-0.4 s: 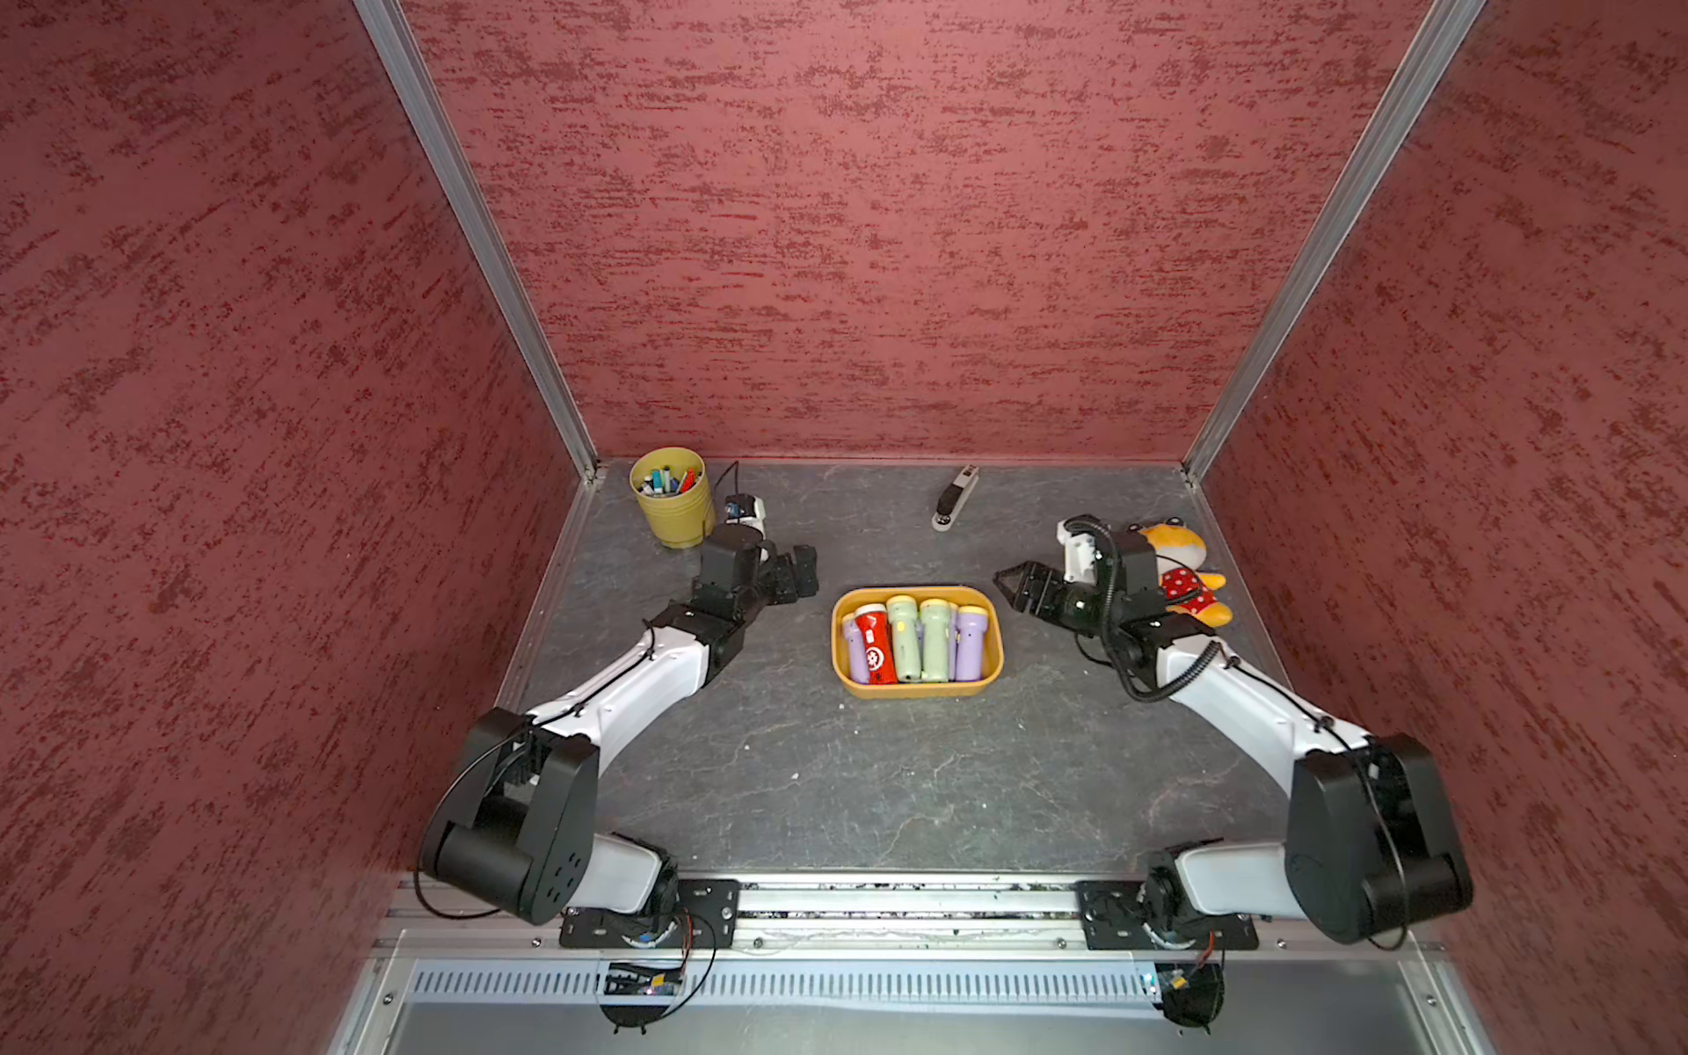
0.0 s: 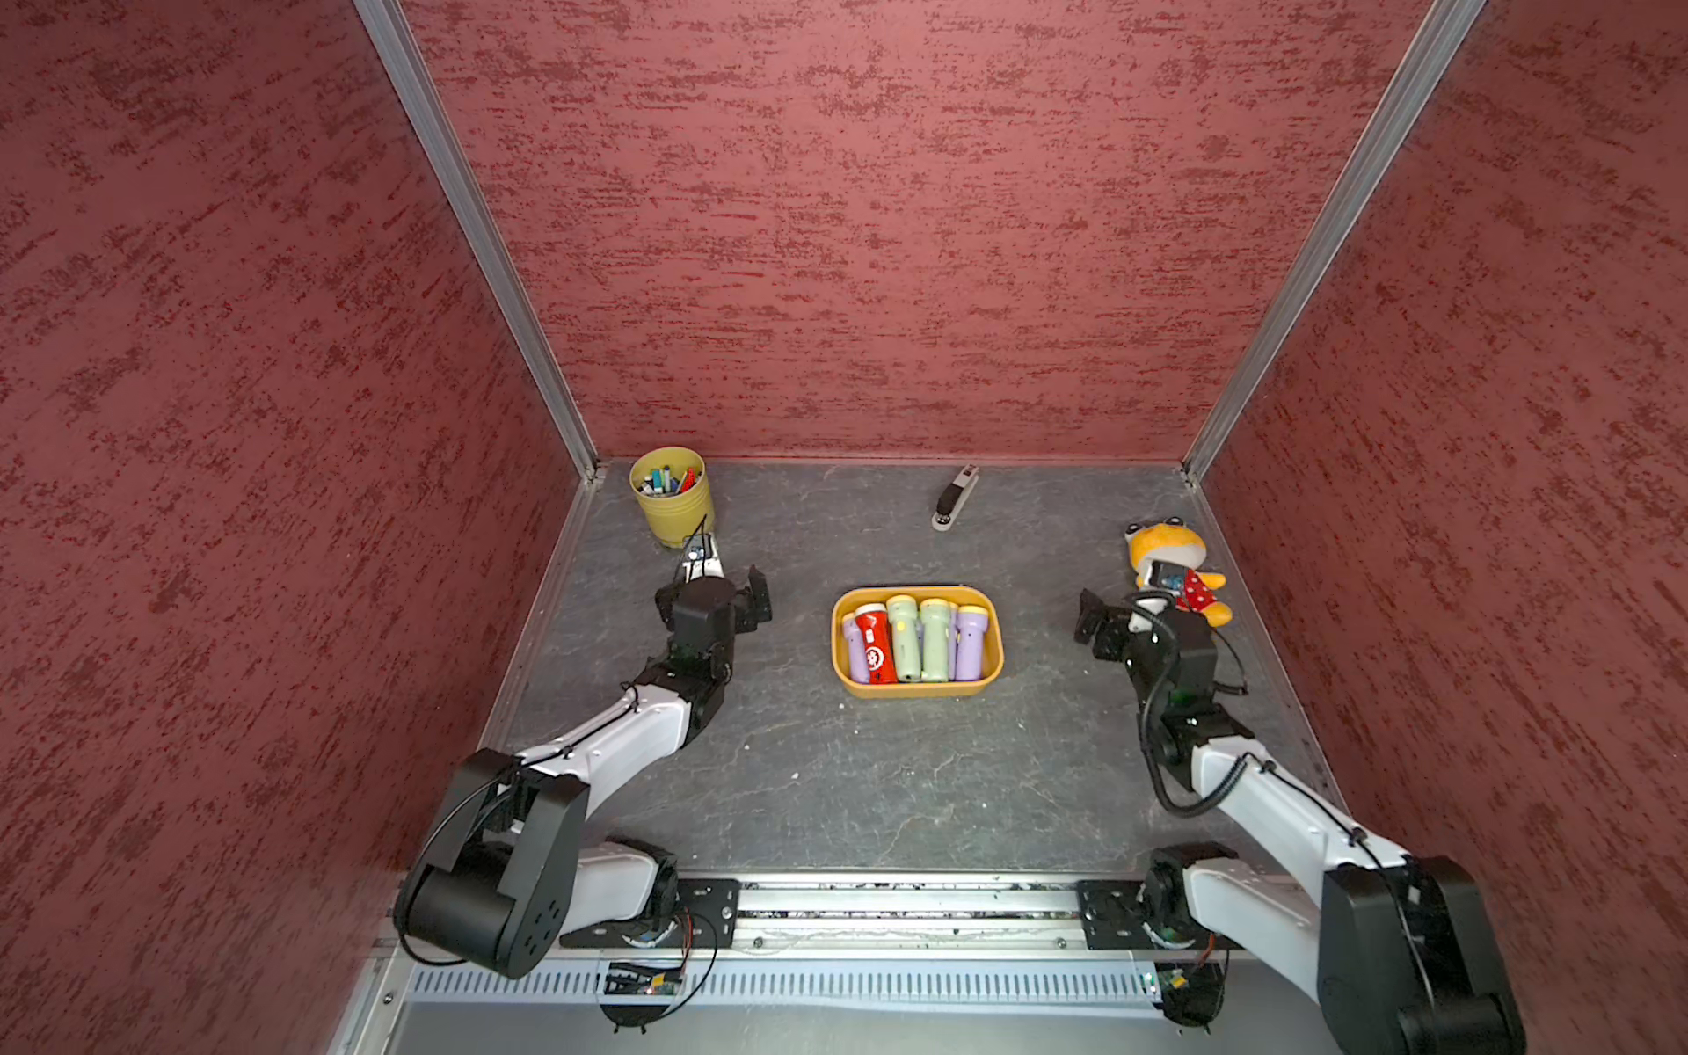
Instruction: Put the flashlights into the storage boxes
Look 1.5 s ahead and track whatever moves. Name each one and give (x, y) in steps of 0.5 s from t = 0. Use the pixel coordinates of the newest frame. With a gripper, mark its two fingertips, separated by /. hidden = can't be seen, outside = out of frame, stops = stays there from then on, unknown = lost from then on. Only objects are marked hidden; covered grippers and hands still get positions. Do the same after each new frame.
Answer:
robot's left gripper: (686, 580)/(751, 570) (634, 601)/(698, 588) (649, 595)/(710, 585) (649, 594)/(710, 584)

